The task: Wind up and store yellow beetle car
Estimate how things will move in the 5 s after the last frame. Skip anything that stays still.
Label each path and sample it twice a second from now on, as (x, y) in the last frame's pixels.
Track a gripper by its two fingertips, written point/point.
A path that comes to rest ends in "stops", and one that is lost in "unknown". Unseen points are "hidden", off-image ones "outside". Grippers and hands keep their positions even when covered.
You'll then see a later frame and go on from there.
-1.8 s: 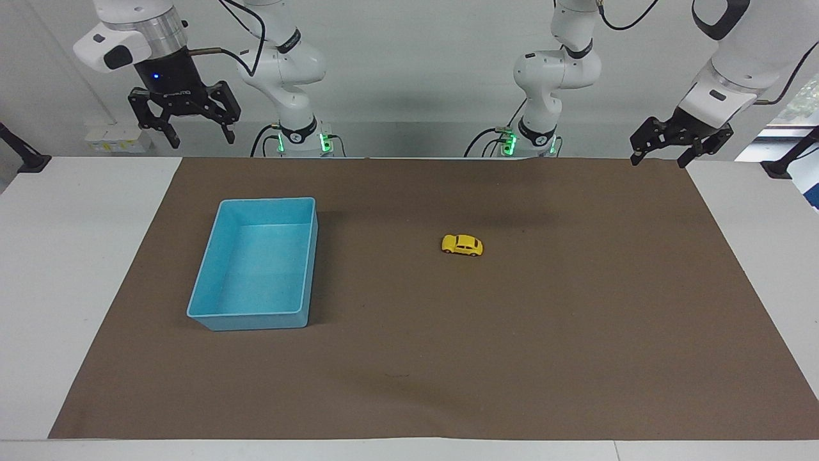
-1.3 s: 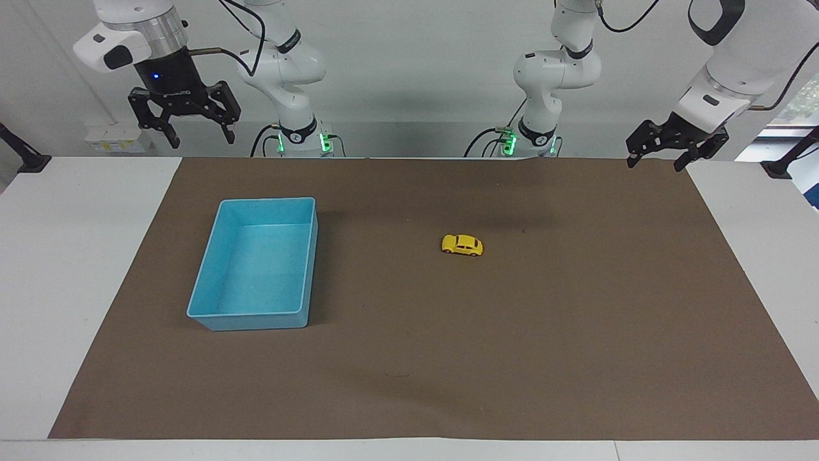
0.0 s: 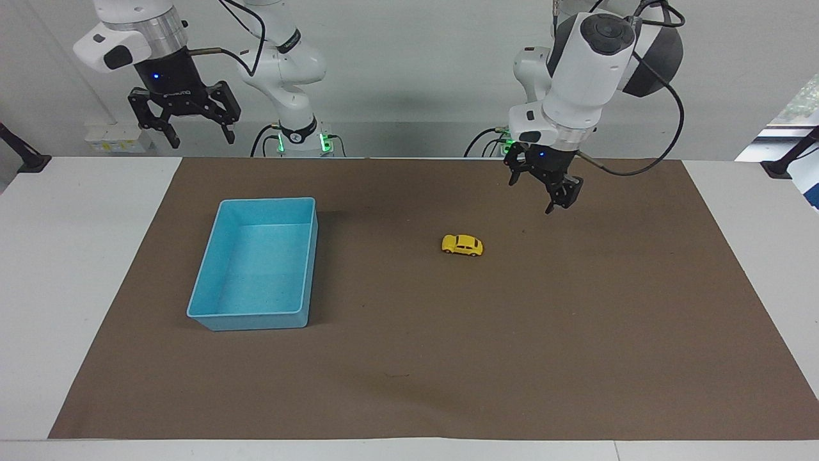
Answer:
yellow beetle toy car: (462, 245) (462, 245) (462, 245) (462, 245) (462, 245) (463, 245) (466, 245) (477, 246) (490, 249) (502, 251) (510, 253)
robot's left gripper: (516, 185)/(550, 210) (507, 204)/(524, 235) (481, 226)/(489, 255) (470, 229)/(477, 257) (457, 226)/(462, 253) (457, 235)/(460, 248) (461, 236)/(464, 249) (472, 239)/(476, 252) (484, 241)/(487, 254) (496, 242)/(500, 256) (505, 244)/(509, 257)

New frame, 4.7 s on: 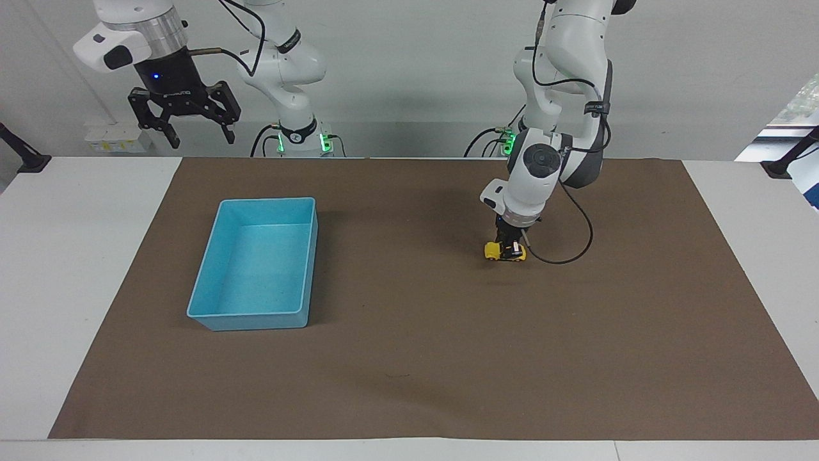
yellow beetle toy car: (505, 252) (511, 253) (472, 251) (386, 248) (340, 247) stops
robot's left gripper: (500, 243)/(504, 256) (507, 244)/(511, 257) (511, 223)/(523, 252) (540, 221)/(574, 242) (584, 224)/(625, 228) (630, 203)/(672, 201) (630, 188)/(673, 188) (631, 177)/(675, 178) stops
robot's right gripper: (178, 144)/(229, 141) (178, 144)/(229, 141) (178, 144)/(229, 141) (178, 144)/(229, 141) (179, 145)/(230, 141) (190, 148)/(239, 134) (250, 158)/(278, 129) (287, 183)/(300, 151) (313, 213)/(319, 181) (324, 230)/(329, 200) (328, 243)/(332, 213)

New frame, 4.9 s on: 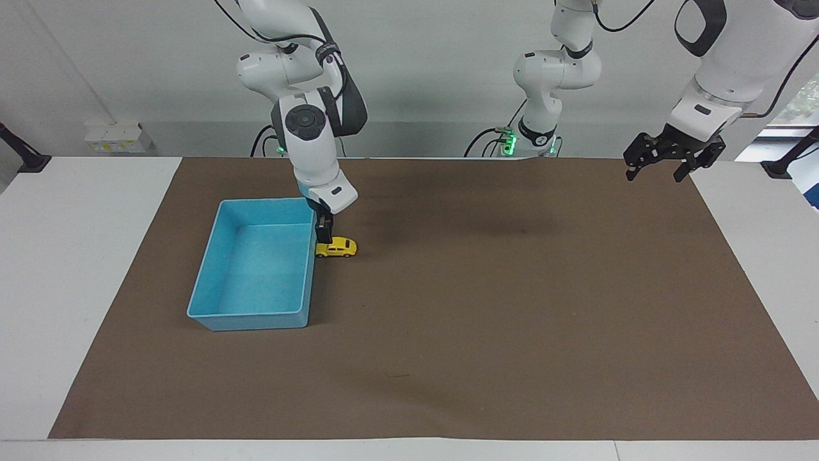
yellow beetle toy car: (337, 247) (337, 247) (337, 247) (337, 248) (338, 250) (344, 252) (340, 247) (317, 240) (279, 242) (273, 246) (271, 251)
robot's right gripper: (328, 242)/(332, 212) (330, 249)/(333, 220) (333, 260)/(336, 232) (334, 259)/(336, 237) (335, 254)/(337, 241) (344, 258)/(345, 245) (341, 252)/(342, 238) (317, 245)/(320, 230) (268, 249)/(271, 233) (270, 252)/(273, 237) (269, 258)/(272, 244)

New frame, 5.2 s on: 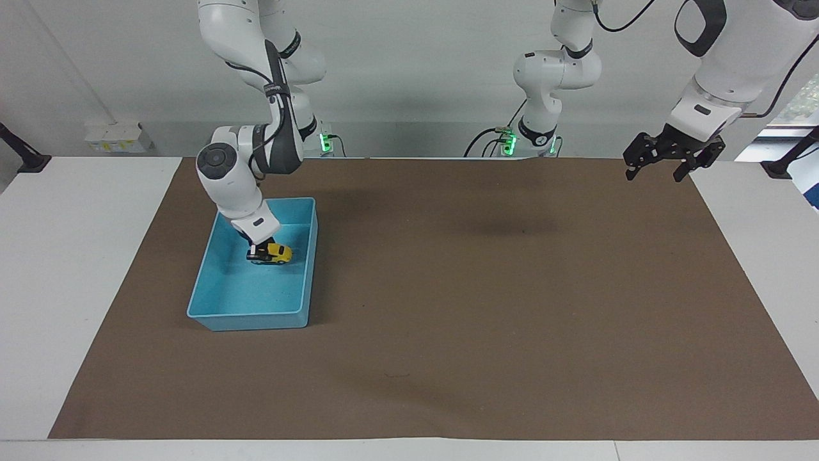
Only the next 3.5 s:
robot's right gripper: (268, 259)/(271, 245) (264, 265)/(271, 240) (249, 261)/(266, 229) (229, 252)/(257, 221) (211, 237)/(251, 212) (195, 189)/(245, 177) (183, 147)/(233, 146) (177, 144)/(225, 144)

